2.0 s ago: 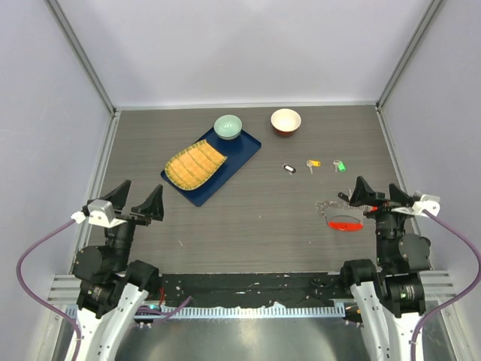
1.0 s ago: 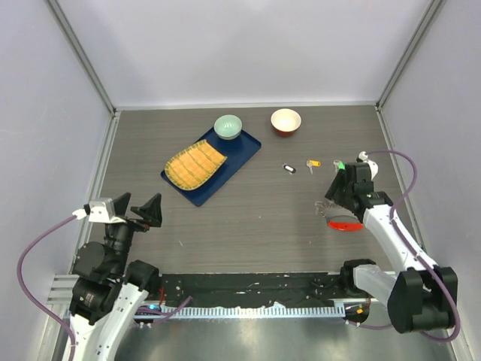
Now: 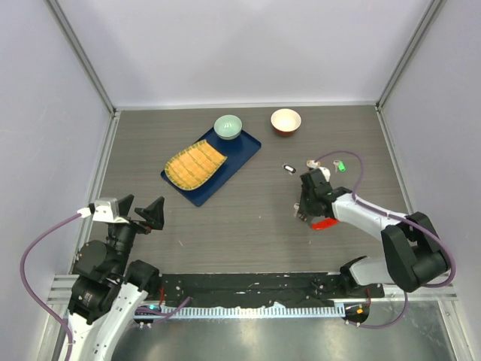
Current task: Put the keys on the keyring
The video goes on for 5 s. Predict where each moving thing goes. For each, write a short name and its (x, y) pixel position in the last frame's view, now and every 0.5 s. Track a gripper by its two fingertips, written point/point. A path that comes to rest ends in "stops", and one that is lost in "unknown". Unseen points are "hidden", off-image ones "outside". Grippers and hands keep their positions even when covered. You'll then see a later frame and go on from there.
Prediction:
red-handled keyring with keys: (317, 214) (293, 216) (282, 218) (282, 218) (280, 219) (280, 220) (280, 220) (280, 220) (280, 218) (266, 218) (252, 220)
robot's left gripper: (134, 194)/(162, 196) (134, 195)/(163, 196) (144, 194)/(172, 197) (149, 193)/(176, 198) (154, 194)/(181, 199) (158, 194)/(184, 200) (158, 194)/(184, 200) (158, 194)/(185, 201) (170, 196)/(194, 202) (208, 208)/(224, 213) (226, 201)/(239, 218)
robot's right gripper: (302, 210)/(307, 211) (276, 215)/(294, 215) (282, 228)/(294, 226) (278, 230)/(287, 227) (275, 231)/(280, 229) (273, 226)/(279, 224) (272, 226)/(277, 224) (272, 230)/(274, 228) (272, 223)/(272, 223) (258, 220)/(259, 220) (251, 213)/(251, 212)

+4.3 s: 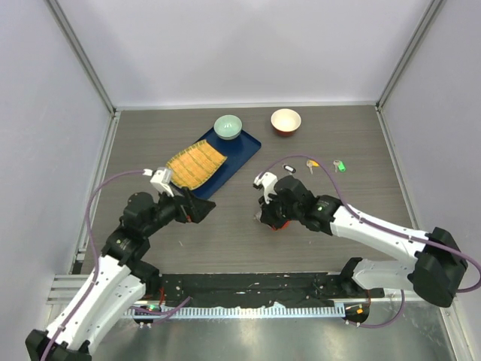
red-handled keyring with keys: (272, 217) (254, 220) (247, 218) (249, 215) (250, 211) (252, 211) (252, 214) (250, 211) (253, 214) (247, 212) (230, 207)
robot's left gripper: (197, 201)/(215, 203) (221, 205)/(235, 218) (232, 192)/(244, 210) (241, 184)/(250, 201) (252, 182)/(256, 202) (250, 188)/(253, 202) (252, 192)/(254, 204) (253, 193)/(254, 203) (253, 198)/(253, 199) (245, 195)/(245, 195) (235, 194)/(235, 194)
robot's right gripper: (262, 219)/(263, 219) (254, 216)/(254, 216) (249, 208)/(249, 208) (256, 194)/(256, 193) (254, 195)/(254, 194) (257, 195)/(257, 195) (254, 197)/(255, 196) (254, 197)/(254, 197) (254, 197)/(254, 197) (254, 198)/(260, 188) (250, 202)/(255, 188)

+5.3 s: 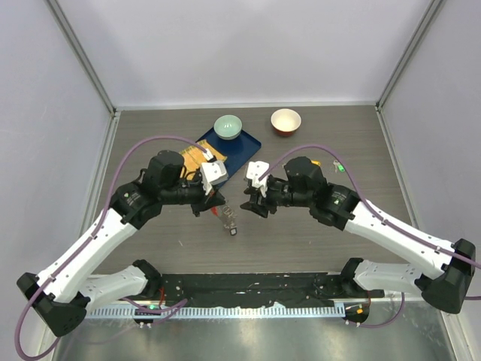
red-handled keyring with keys: (225, 216) (226, 216) (228, 216) (226, 220) (230, 220) (227, 217) (232, 219) (233, 215) (237, 214) (239, 213) (242, 209)
robot's left gripper: (225, 202)/(225, 202) (225, 206)/(225, 206) (227, 205)/(227, 205) (227, 206)/(227, 206) (226, 206)/(226, 206) (227, 205)/(227, 205) (228, 206)/(228, 206) (223, 195)/(229, 206) (230, 187)/(236, 197) (230, 190)/(235, 199) (236, 191)/(240, 200)
robot's right gripper: (242, 205)/(245, 191) (231, 203)/(232, 192) (228, 204)/(228, 197) (227, 204)/(227, 202) (227, 206)/(227, 204) (228, 209)/(228, 207) (228, 209)/(228, 209) (233, 207)/(233, 206) (238, 204)/(238, 203) (243, 197)/(243, 196) (243, 197)/(243, 196)

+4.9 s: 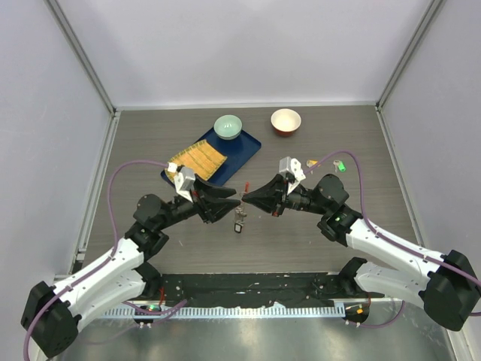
red-handled keyring with keys: (241, 209) (243, 211) (241, 214) (240, 213) (239, 213) (240, 213) (244, 217) (247, 224) (247, 227) (246, 227) (243, 228)
robot's left gripper: (235, 191)/(239, 200) (237, 190)/(241, 199) (240, 195)/(242, 200) (243, 196)/(244, 202) (241, 197)/(243, 203) (242, 199)/(242, 199) (241, 203)/(241, 203) (244, 215)/(244, 215) (244, 214)/(244, 214) (241, 217)/(242, 217) (238, 218)/(238, 218)
robot's right gripper: (243, 197)/(243, 196) (242, 199)/(242, 199) (241, 202)/(241, 202) (241, 204)/(241, 203) (242, 202)/(242, 201) (243, 202)/(243, 202) (251, 200)/(258, 186) (265, 192)/(284, 182) (270, 191)/(289, 183) (269, 190)/(287, 182) (263, 192)/(280, 182)

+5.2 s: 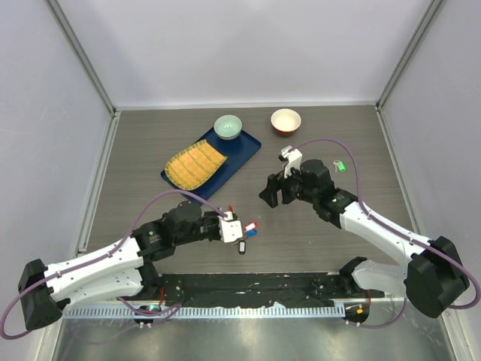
red-handled keyring with keys: (240, 228) (238, 226) (240, 227) (243, 229) (245, 230) (246, 233) (247, 235) stops
robot's left gripper: (238, 219)/(238, 219) (236, 217)/(236, 217) (239, 218)/(239, 218) (242, 221)/(242, 221) (245, 223)/(245, 223) (245, 220)/(246, 224) (245, 219)/(247, 228) (247, 226)/(248, 231) (248, 226)/(248, 229) (248, 227)/(248, 227) (245, 221)/(245, 221)
robot's right gripper: (261, 194)/(276, 185) (258, 198)/(268, 188) (252, 217)/(254, 206) (248, 224)/(248, 215) (247, 225)/(247, 219) (247, 223)/(247, 223) (249, 224)/(249, 224) (250, 226)/(250, 226) (250, 227)/(250, 227) (250, 226)/(250, 226) (252, 225)/(257, 204)

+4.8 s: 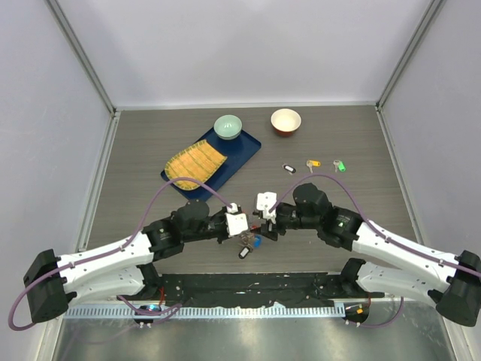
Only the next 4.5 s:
red-handled keyring with keys: (249, 238) (250, 236) (251, 233) (250, 227) (250, 221) (250, 222) stops
robot's left gripper: (248, 224)/(248, 224) (243, 219)/(243, 220) (245, 218)/(246, 218) (248, 213)/(248, 213) (250, 210)/(250, 210) (250, 210)/(250, 210) (248, 211)/(248, 211) (248, 209)/(251, 212) (249, 210)/(249, 210) (248, 206)/(251, 210)
robot's right gripper: (251, 230)/(253, 213) (265, 197)/(278, 182) (263, 188)/(273, 177) (254, 211)/(259, 199) (252, 209)/(255, 199) (250, 209)/(252, 203) (249, 209)/(249, 208) stops

